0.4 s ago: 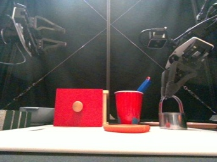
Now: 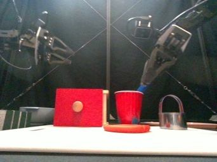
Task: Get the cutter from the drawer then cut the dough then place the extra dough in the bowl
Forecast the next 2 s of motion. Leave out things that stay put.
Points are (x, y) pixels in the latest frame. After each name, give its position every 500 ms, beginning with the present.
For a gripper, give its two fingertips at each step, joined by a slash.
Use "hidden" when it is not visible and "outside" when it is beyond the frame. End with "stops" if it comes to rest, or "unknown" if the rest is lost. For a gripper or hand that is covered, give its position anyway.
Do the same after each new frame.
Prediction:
robot's left gripper: (67, 57)/(69, 48) (79, 76)/(83, 73) (92, 94)/(94, 96) (91, 96)/(92, 98) (91, 96)/(93, 98)
robot's right gripper: (150, 75)/(146, 81) (103, 79)/(103, 80) (83, 88)/(83, 89) (73, 94)/(73, 94) (74, 97)/(75, 97)

